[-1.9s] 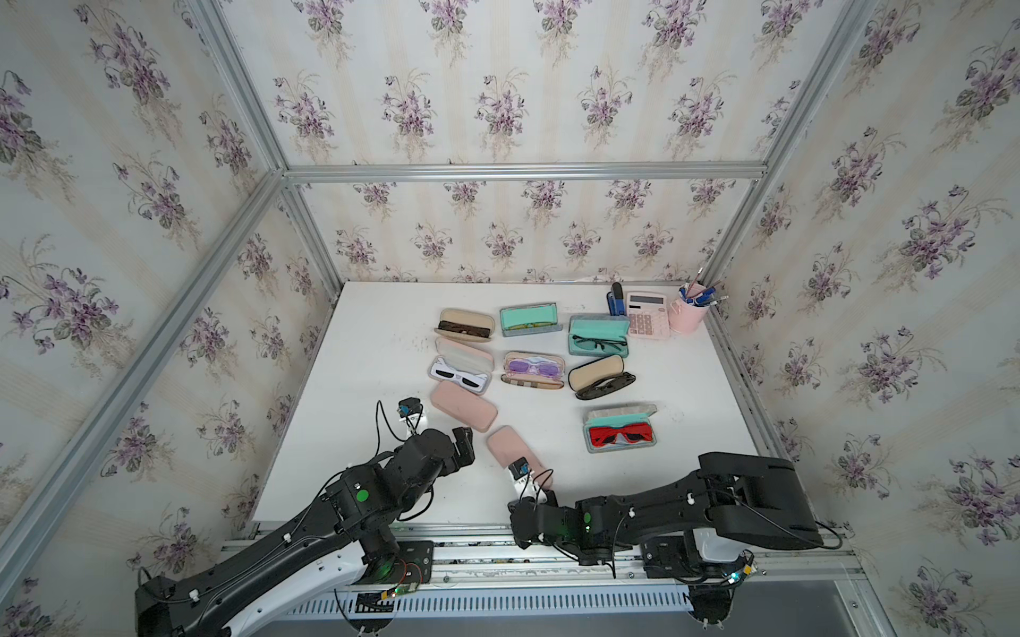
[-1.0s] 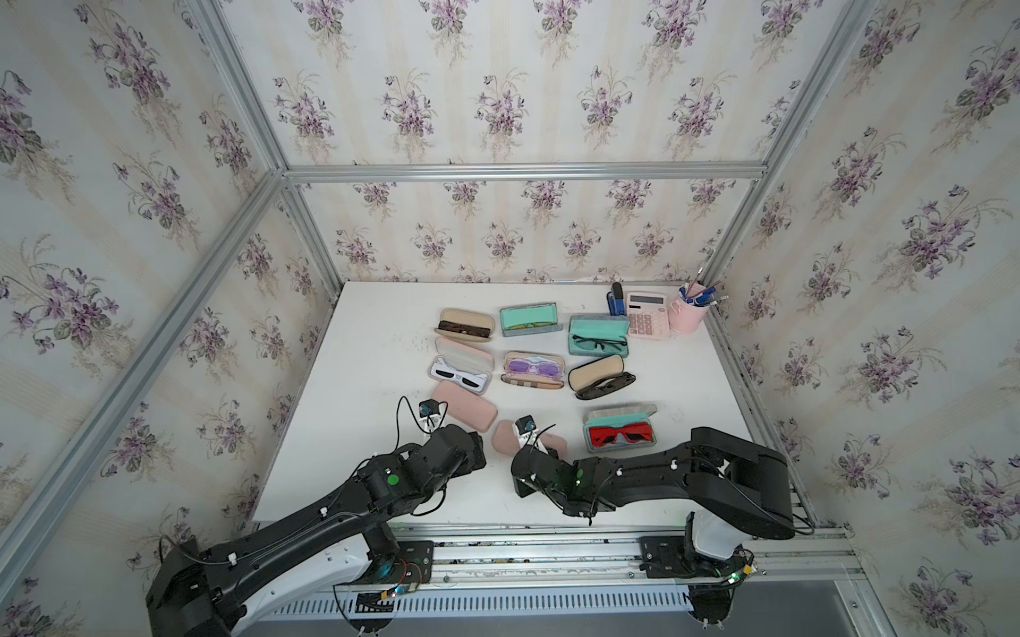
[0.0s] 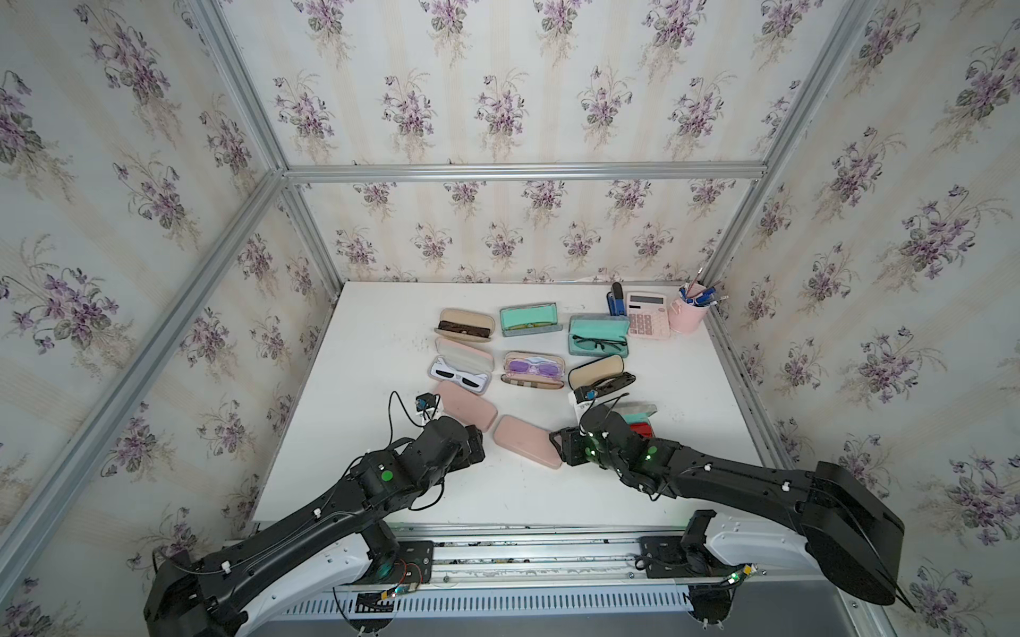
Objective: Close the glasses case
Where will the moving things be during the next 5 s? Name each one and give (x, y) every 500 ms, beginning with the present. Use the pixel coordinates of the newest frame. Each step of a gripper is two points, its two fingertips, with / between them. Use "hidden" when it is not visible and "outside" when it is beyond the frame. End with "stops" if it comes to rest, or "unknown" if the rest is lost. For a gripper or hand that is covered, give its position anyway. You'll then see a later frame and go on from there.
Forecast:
pink glasses case: (529, 441) (521, 445) (510, 452) (488, 473) (477, 477) (475, 477) (468, 469) (459, 454) (456, 445) stops
robot's left gripper: (441, 445)/(480, 434) (431, 449)/(469, 433) (428, 454)/(465, 438) (425, 460)/(462, 442) (430, 462)/(466, 443) (449, 509)/(479, 499) (452, 494)/(470, 484) (436, 468)/(454, 457) (434, 450)/(454, 442) (462, 438)/(502, 431) (533, 456)/(571, 455)
robot's right gripper: (551, 435)/(568, 432) (550, 446)/(564, 444) (538, 456)/(548, 452) (517, 466)/(526, 463) (506, 464)/(516, 462) (515, 459)/(528, 456) (505, 470)/(514, 468) (484, 467)/(491, 465) (479, 464)/(487, 462) (557, 399)/(570, 398) (661, 392)/(674, 402)

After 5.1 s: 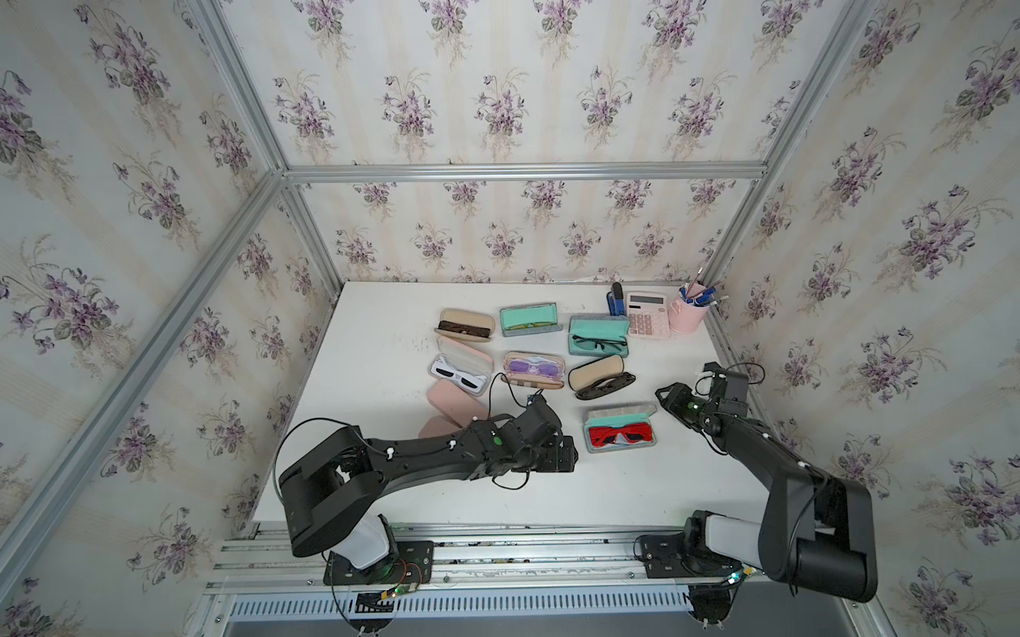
grey case with red sunglasses: (620, 428) (609, 433) (592, 437) (570, 444) (566, 446) (566, 446) (567, 446) (566, 447) (564, 450) (559, 454) (557, 455)
robot's left gripper: (539, 456)/(576, 456) (535, 456)/(572, 454) (528, 455)/(562, 452) (512, 458)/(542, 454) (504, 466)/(528, 461) (514, 465)/(535, 460) (512, 466)/(531, 461) (519, 461)/(533, 458) (516, 455)/(529, 452) stops
robot's right gripper: (658, 392)/(669, 401) (643, 407)/(652, 416) (626, 413)/(635, 421) (604, 435)/(614, 441) (614, 409)/(627, 415) (608, 396)/(621, 400) (601, 399)/(614, 401) (593, 407)/(605, 408) (580, 424)/(593, 422) (570, 439)/(583, 435) (567, 442)/(575, 439)

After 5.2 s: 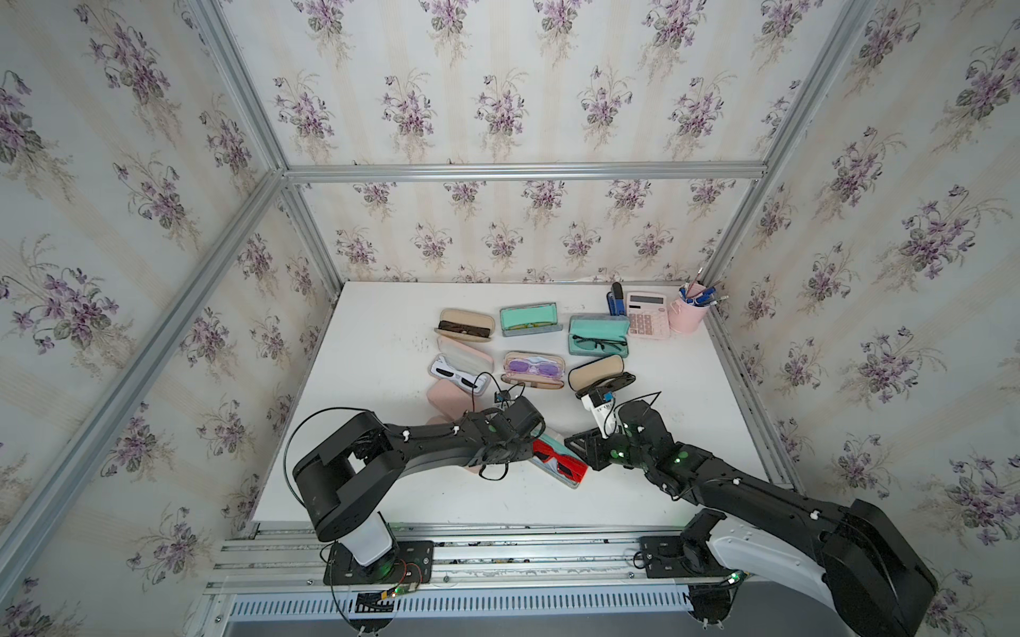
robot's right gripper: (566, 443)/(573, 440) (563, 446)/(567, 444) (560, 450)/(564, 448) (558, 451)/(561, 450) (556, 453)/(559, 452) (555, 454)/(558, 452) (552, 453)/(555, 451) (549, 454)/(552, 452) (544, 456)/(547, 454) stops

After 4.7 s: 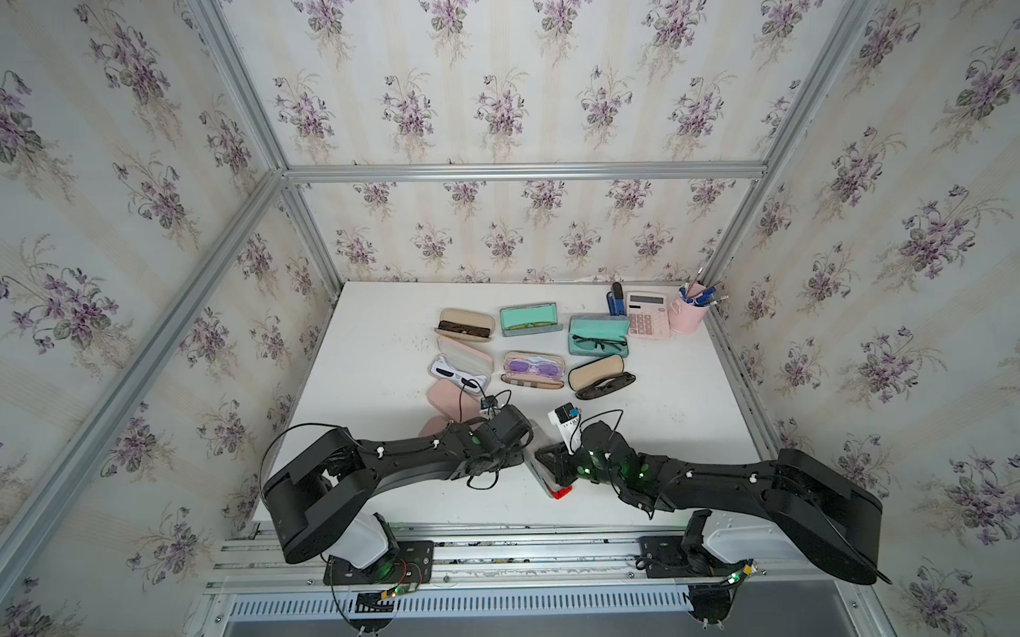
robot's left gripper: (502, 453)/(519, 449) (502, 455)/(519, 451) (504, 452)/(521, 449) (508, 451)/(524, 448) (508, 450)/(525, 447) (511, 449)/(527, 446) (514, 448)/(530, 445) (511, 440)/(528, 437) (489, 431)/(506, 426) (495, 427)/(511, 424) (499, 421)/(515, 418)
robot's right gripper: (538, 458)/(541, 455) (537, 458)/(540, 456) (537, 458)/(542, 455) (549, 459)/(560, 455) (576, 477)/(579, 476) (577, 500)/(577, 500) (578, 507)/(578, 507) (566, 499)/(567, 499) (564, 489)/(564, 489) (567, 479)/(567, 479) (571, 485)/(571, 485)

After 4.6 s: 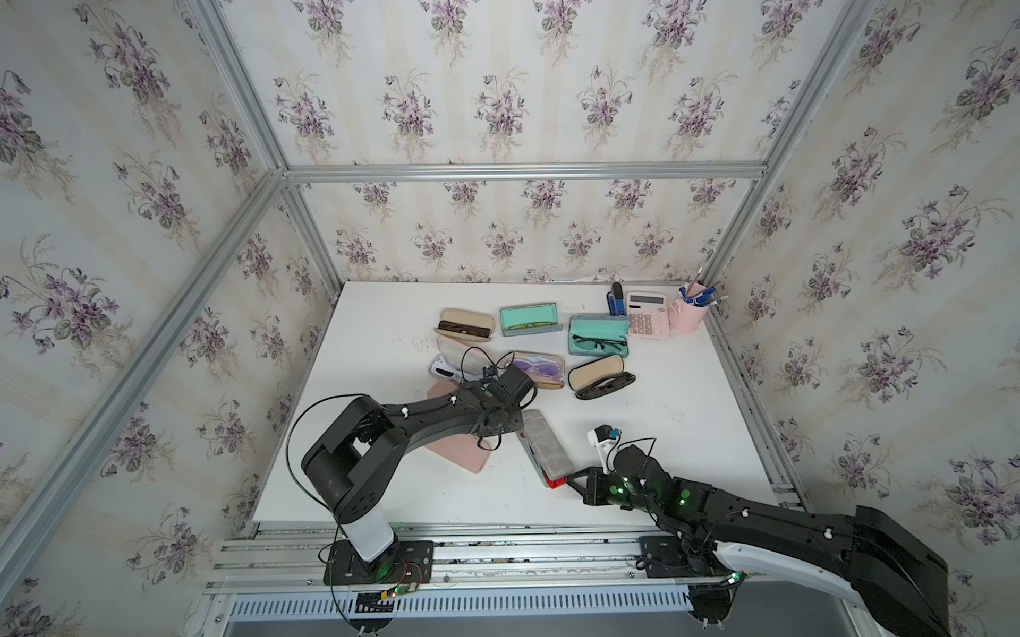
grey case with red sunglasses: (545, 449) (545, 449) (545, 449) (545, 449) (547, 449) (550, 448) (548, 455) (545, 453) (542, 451) (536, 441) (530, 431)
robot's left gripper: (496, 423)/(512, 420) (499, 421)/(515, 418) (492, 416)/(508, 412) (506, 410)/(521, 406) (518, 409)/(532, 406) (526, 411)/(538, 408) (521, 417)/(533, 415) (509, 405)/(539, 402) (478, 394)/(520, 398) (457, 413)/(499, 415) (450, 422)/(492, 423)
robot's right gripper: (567, 479)/(568, 479) (572, 486)/(572, 486) (566, 487)/(566, 487) (571, 499)/(572, 499) (560, 491)/(560, 491) (563, 483)/(563, 483) (568, 481)/(568, 481) (574, 479)/(588, 480) (563, 481)/(579, 485) (556, 458)/(571, 460) (543, 444)/(558, 439)

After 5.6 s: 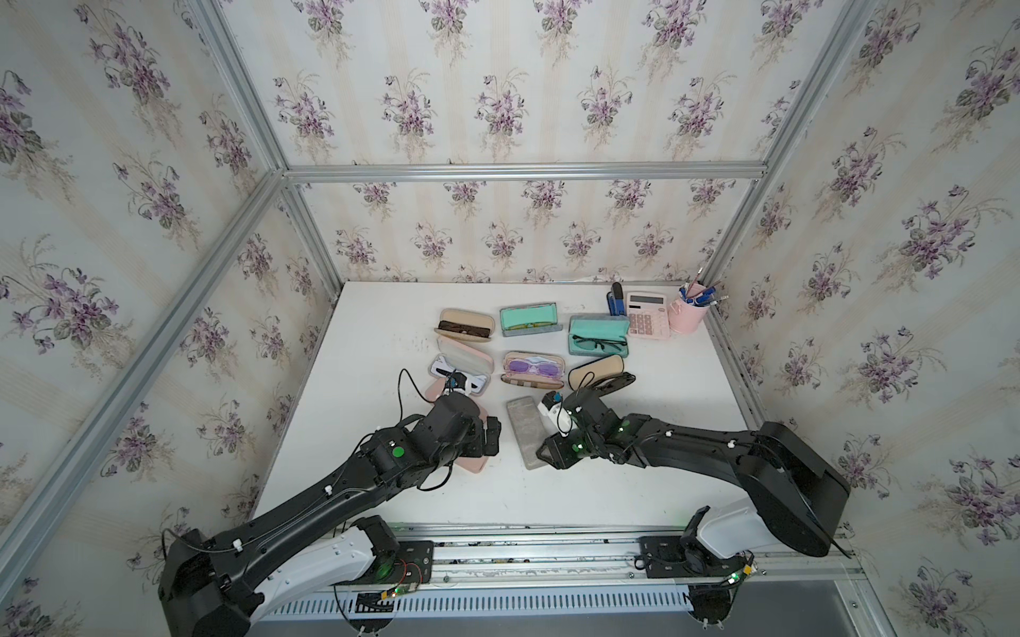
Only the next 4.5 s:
grey case with red sunglasses: (529, 432) (523, 435) (523, 435) (508, 440) (494, 448) stops
robot's left gripper: (458, 425)/(500, 426) (447, 430)/(488, 427) (412, 485)/(437, 471) (415, 463)/(438, 449) (418, 442)/(442, 430) (415, 422)/(447, 407) (481, 408)/(521, 407) (536, 404)/(574, 406) (528, 408)/(565, 407) (521, 411)/(558, 411)
robot's right gripper: (538, 455)/(550, 447) (530, 454)/(544, 445) (530, 441)/(544, 434) (511, 452)/(524, 445) (497, 470)/(508, 462) (503, 449)/(518, 440) (576, 391)/(596, 390) (626, 379)/(643, 389) (624, 375)/(639, 385) (627, 380)/(635, 386)

